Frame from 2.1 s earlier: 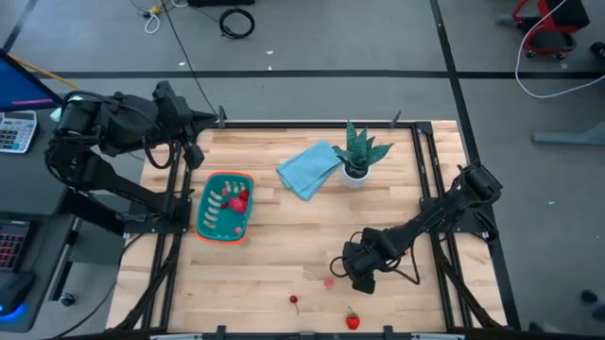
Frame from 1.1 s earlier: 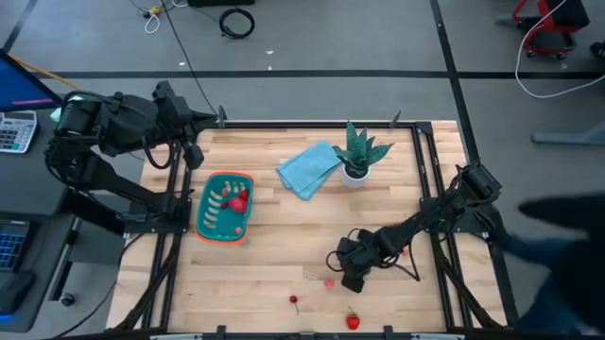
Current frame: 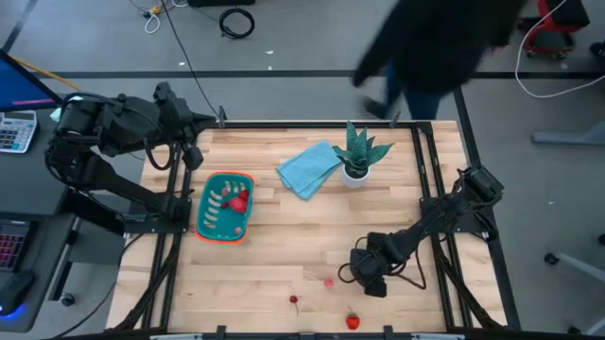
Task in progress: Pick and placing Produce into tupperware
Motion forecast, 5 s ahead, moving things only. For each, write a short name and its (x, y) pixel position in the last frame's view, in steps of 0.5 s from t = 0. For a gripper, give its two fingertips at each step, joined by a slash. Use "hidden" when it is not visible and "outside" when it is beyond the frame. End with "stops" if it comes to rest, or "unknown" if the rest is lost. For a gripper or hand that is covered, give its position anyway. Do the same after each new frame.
green toy vegetable: hidden hidden hidden (307, 220) (249, 207) (236, 211) (234, 218) stops
robot's left gripper: (215, 119)/(216, 121) (215, 119)/(216, 121) (215, 119)/(216, 120) (215, 119)/(216, 120) (217, 118)/(218, 120) (218, 121)/(219, 123) (220, 124)/(220, 126) (229, 131)/(230, 133) (259, 174)/(260, 176) (271, 203)/(271, 206) (275, 218)/(274, 224)
robot's right gripper: (368, 280)/(369, 263) (366, 276)/(369, 262) (355, 268)/(358, 257) (295, 212)/(300, 201) (236, 209)/(239, 197) (221, 211)/(225, 197) (248, 217)/(253, 201) (338, 237)/(346, 223) (381, 259)/(392, 251) (396, 257)/(407, 249) (399, 258)/(410, 251)

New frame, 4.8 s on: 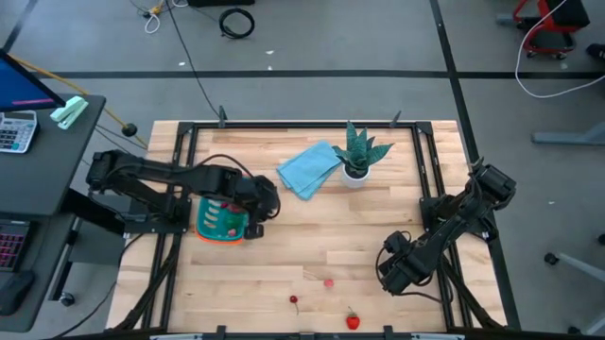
robot's left gripper: (272, 214)/(272, 218) (274, 224)/(273, 231) (279, 219)/(280, 226) (283, 204)/(284, 209) (275, 203)/(276, 209) (272, 201)/(273, 206) (262, 197)/(260, 206) (266, 195)/(265, 206) (264, 192)/(264, 201) (262, 194)/(262, 197) (248, 181)/(249, 183)
robot's right gripper: (398, 260)/(409, 252) (395, 254)/(406, 247) (369, 245)/(379, 239) (363, 246)/(373, 239) (363, 246)/(372, 240) (360, 249)/(369, 243) stops

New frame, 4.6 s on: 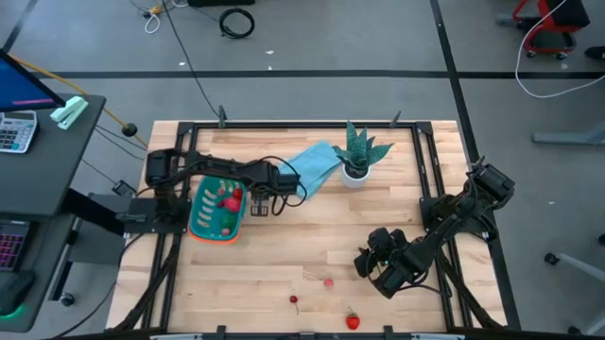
small pink fruit: (329, 282) (329, 282) (329, 282) (329, 282) (327, 282) (325, 282) hidden hidden (223, 210) hidden hidden
robot's left gripper: (261, 191)/(261, 193) (237, 179)/(238, 181) (201, 190)/(204, 204) (225, 187)/(228, 201) (254, 192)/(257, 205) (253, 200)/(256, 213) (253, 205)/(255, 217) (240, 186)/(243, 194) (216, 130)/(221, 137) (205, 124)/(211, 131) (244, 189)/(245, 196)
robot's right gripper: (359, 249)/(368, 242) (358, 249)/(367, 242) (356, 251)/(365, 244) (326, 269)/(331, 260) (335, 286)/(336, 273) (326, 291)/(325, 277) (322, 276)/(322, 271) (278, 200)/(278, 198) (224, 209)/(224, 204) (225, 205)/(226, 190) (321, 201)/(326, 186)

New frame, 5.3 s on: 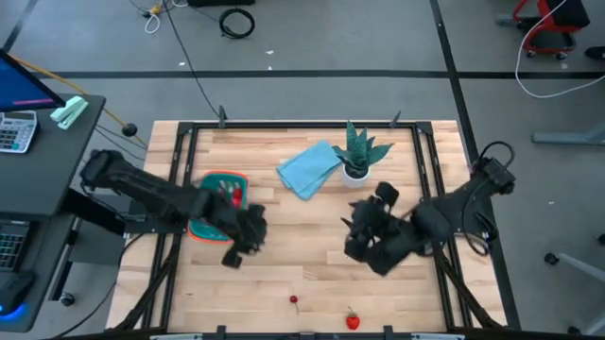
robot's left gripper: (263, 242)/(260, 249) (286, 274)/(281, 285) (291, 284)/(284, 300) (294, 286)/(287, 302) (296, 286)/(292, 302) (298, 291)/(294, 305) (296, 293)/(293, 306) (294, 298)/(294, 299) (255, 237)/(255, 238) (217, 214)/(219, 218) (224, 217)/(230, 229)
robot's right gripper: (342, 216)/(349, 202) (344, 220)/(351, 208) (341, 219)/(349, 207) (339, 215)/(348, 204) (338, 216)/(348, 206) (341, 220)/(350, 210) (340, 220)/(350, 210) (340, 220)/(350, 210) (340, 220)/(350, 210) (340, 220)/(349, 210) (343, 271)/(349, 259)

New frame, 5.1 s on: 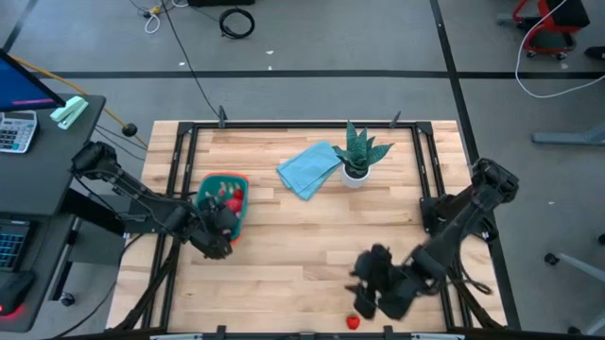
red strawberry: (353, 321) (353, 321) (353, 321) hidden (324, 281) (287, 229) (249, 205) (231, 219) (237, 227) stops
robot's left gripper: (230, 220)/(235, 233) (262, 239)/(262, 252) (263, 238)/(263, 250) (263, 238)/(263, 250) (264, 238)/(263, 249) (271, 203)/(272, 211) (231, 121)/(237, 127) (223, 103)/(229, 109) (219, 113)/(225, 119) (219, 181)/(221, 185) (251, 225)/(252, 227)
robot's right gripper: (344, 285)/(349, 273) (348, 303)/(352, 290) (344, 315)/(349, 303) (344, 315)/(349, 306) (331, 293)/(331, 292) (278, 220)/(279, 220) (247, 197)/(247, 197) (224, 208)/(225, 204) (299, 206)/(301, 197) (367, 202)/(373, 193) (362, 241)/(362, 231)

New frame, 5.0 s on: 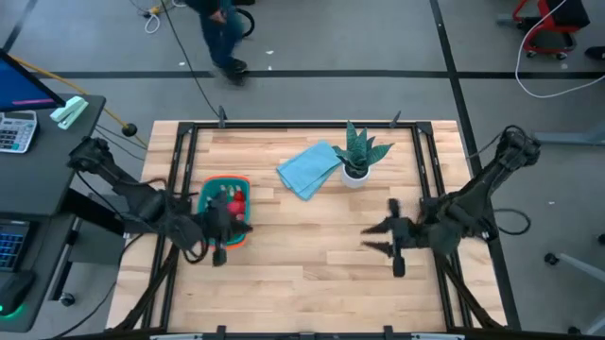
robot's left gripper: (251, 225)/(252, 227) (252, 207)/(252, 208) (236, 193)/(236, 194) (243, 200)/(244, 201) (222, 176)/(222, 176) (233, 186)/(233, 187) (237, 194)/(237, 195) (238, 203)/(238, 203) (237, 213)/(237, 215) (238, 212)/(237, 213) (233, 214)/(232, 215)
robot's right gripper: (362, 241)/(362, 231) (349, 221)/(348, 212) (370, 209)/(369, 201) (371, 208)/(369, 199) (373, 200)/(373, 192) (373, 206)/(372, 198) stops

